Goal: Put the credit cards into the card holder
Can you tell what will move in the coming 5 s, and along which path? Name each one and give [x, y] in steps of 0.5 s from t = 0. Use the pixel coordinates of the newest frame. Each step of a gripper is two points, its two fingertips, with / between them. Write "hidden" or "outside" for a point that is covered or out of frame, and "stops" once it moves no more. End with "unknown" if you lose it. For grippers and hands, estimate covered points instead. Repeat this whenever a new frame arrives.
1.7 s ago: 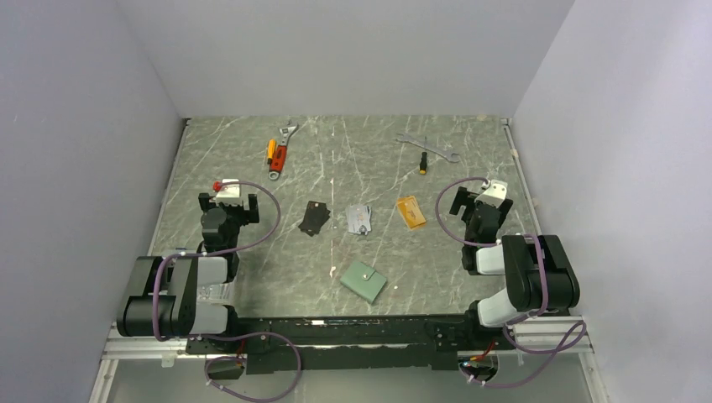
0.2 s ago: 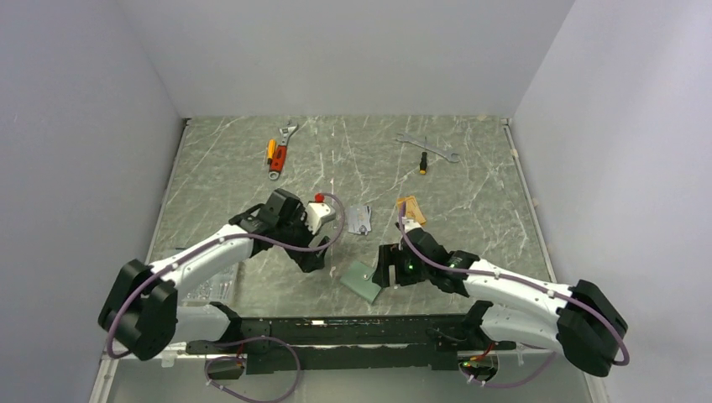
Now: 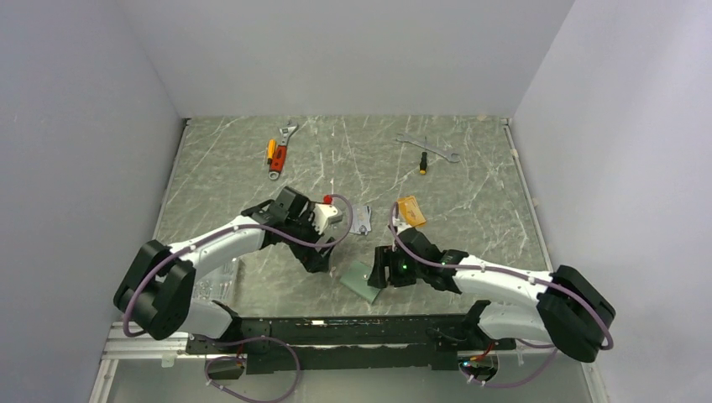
green card holder: [364, 281] [353, 279] [360, 278] [361, 273] [358, 267] [354, 259] [353, 236] [351, 221] [349, 223] hidden [349, 217]
robot's left gripper: [314, 248]/[328, 269] [327, 240]/[334, 270] [333, 246]/[340, 273] [334, 259]/[348, 272] [348, 263]/[362, 268] [350, 269]/[351, 269] [348, 232]/[349, 232] [347, 234]/[348, 234] [344, 228]/[345, 228] stops
robot's right gripper: [369, 282]/[388, 280] [368, 281]/[369, 281] [381, 284]/[381, 284] [381, 281]/[381, 281] [373, 275]/[373, 276] [372, 274]/[372, 274] [369, 249]/[390, 247] [362, 231]/[379, 221] [354, 233]/[372, 219] [350, 226]/[363, 214] [353, 215]/[354, 215]

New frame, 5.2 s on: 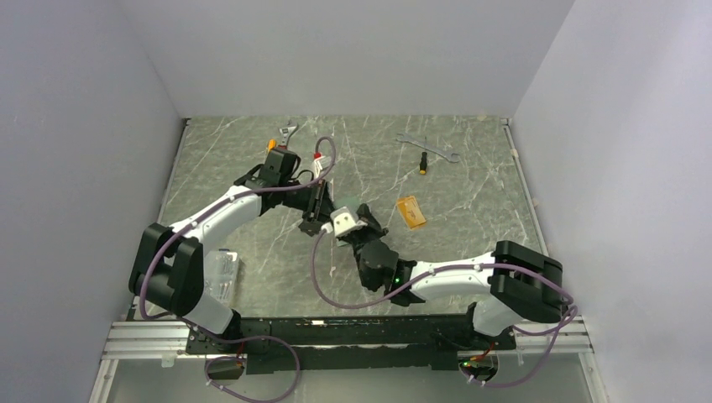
green card holder: [349, 217] [349, 229] [354, 240] [357, 247] [363, 256] [367, 263] stops
robot's left gripper: [345, 228]/[345, 228] [343, 236]/[343, 236] [351, 253]/[352, 253] [352, 251]/[352, 251] [353, 251]/[354, 251] [335, 251]/[349, 259] [298, 213]/[316, 226] [290, 208]/[309, 212] [296, 204]/[311, 206] [303, 203]/[315, 204] [309, 203]/[315, 204]
robot's right gripper: [363, 203]/[363, 203] [382, 209]/[384, 209] [379, 234]/[401, 234] [364, 239]/[383, 239] [377, 245]/[379, 245] [388, 265]/[388, 265] [377, 245]/[394, 247] [344, 203]/[357, 205] [321, 204]/[335, 207] [319, 206]/[331, 209] [323, 209]/[332, 212]

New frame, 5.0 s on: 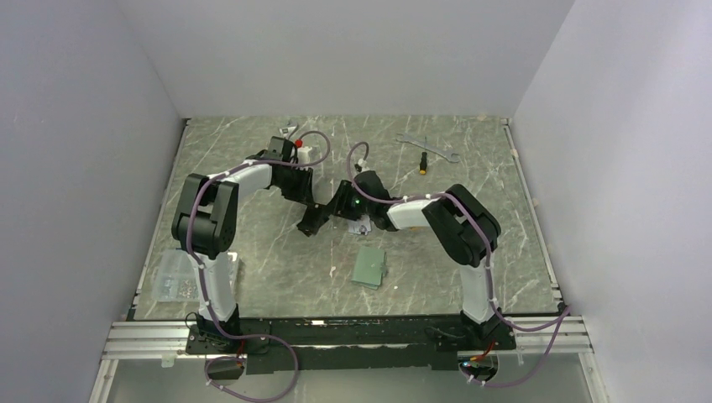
robot's left gripper: [309, 203]/[314, 204] [307, 207]/[308, 207] [300, 217]/[310, 217] [308, 219]/[309, 219] [306, 216]/[306, 216] [306, 216]/[307, 216] [298, 216]/[307, 217] [300, 214]/[307, 218] [305, 216]/[310, 221] stops
robot's right gripper: [324, 210]/[333, 213] [323, 216]/[336, 218] [320, 222]/[333, 224] [316, 225]/[325, 226] [313, 223]/[325, 225] [314, 222]/[326, 225] [319, 220]/[329, 225] stops

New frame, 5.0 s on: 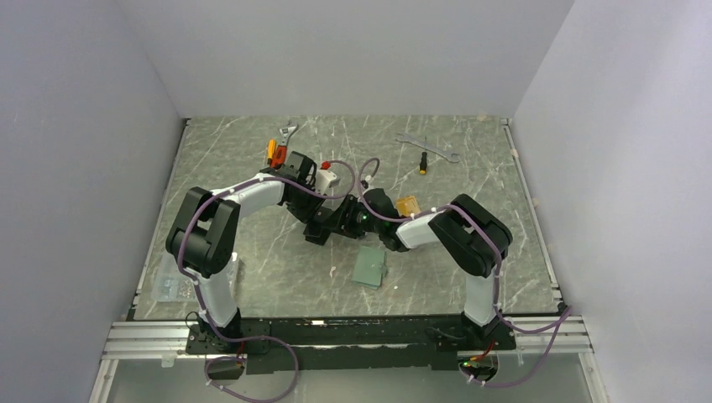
black credit card: [319, 226] [319, 226] [319, 223] [319, 214] [319, 205] [317, 204] [315, 203] [313, 203] [309, 204] stops
black credit card: [319, 226] [319, 226] [319, 223] [319, 214] [319, 205] [317, 204] [315, 203] [313, 203] [309, 204] stops
robot's left gripper: [307, 217]/[312, 222] [307, 218]/[312, 222] [291, 204]/[307, 212] [303, 217]/[314, 217] [311, 210]/[316, 208] [309, 210]/[312, 208] [308, 208]/[308, 208] [308, 207]/[310, 206] [313, 209]/[313, 209] [314, 212]/[314, 212] [313, 215]/[313, 215]
robot's right gripper: [322, 224]/[330, 228] [316, 224]/[320, 227] [317, 223]/[318, 224] [324, 210]/[324, 210] [323, 207]/[323, 207] [320, 208]/[321, 208] [318, 207]/[318, 207] [315, 206]/[315, 206] [315, 206]/[318, 209] [314, 192]/[318, 196] [315, 194]/[316, 195]

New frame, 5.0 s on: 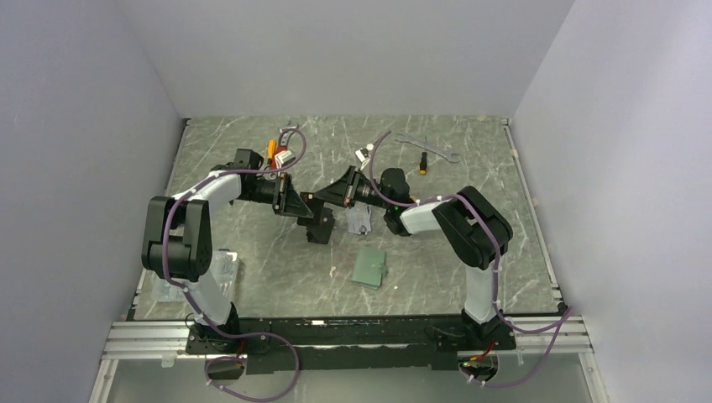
black credit card: [310, 208] [308, 207] [304, 201] [303, 201] [302, 201] [300, 200] [299, 200] [307, 201] [340, 211] [360, 218] [369, 226]
black credit card: [310, 208] [308, 207] [304, 201] [303, 201] [302, 201] [298, 199] [293, 197] [295, 197] [311, 200] [319, 223] [320, 225]
robot's left gripper: [313, 215]/[313, 215] [311, 212]/[311, 212] [307, 206]/[307, 206] [308, 208]/[308, 208] [306, 202]/[306, 202] [303, 204]/[302, 204] [296, 202]/[296, 202] [296, 200]/[296, 200] [308, 201]/[308, 201] [319, 220]/[319, 220] [321, 221]/[322, 221]
robot's right gripper: [315, 194]/[316, 195] [321, 197]/[321, 198] [323, 199]/[327, 204] [304, 189]/[309, 191] [303, 190]/[303, 190] [302, 191]/[304, 192] [306, 190]/[307, 191] [316, 196]/[316, 196] [348, 207]/[348, 207] [368, 211]/[368, 211] [377, 221]/[377, 221]

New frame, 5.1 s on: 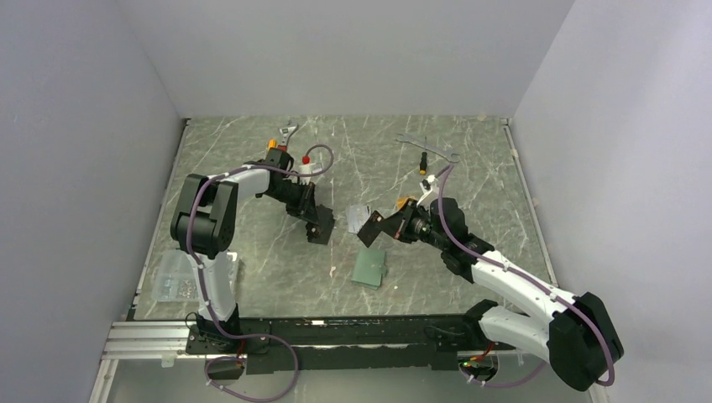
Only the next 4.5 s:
black credit card: [372, 228] [382, 253] [391, 260] [395, 268] [392, 269] hidden hidden hidden [397, 272] [396, 273]
robot's left gripper: [319, 223]/[320, 223] [309, 222]/[318, 224] [292, 188]/[313, 204] [299, 187]/[314, 216] [336, 238]/[345, 270] [358, 246]/[370, 275] [367, 253]/[380, 282] [364, 249]/[374, 275] [359, 239]/[367, 264] [354, 222]/[360, 236]
robot's right gripper: [378, 224]/[378, 224] [386, 249]/[386, 249] [396, 254]/[397, 254] [402, 262]/[402, 262] [400, 265]/[400, 265] [403, 267]/[403, 267] stops

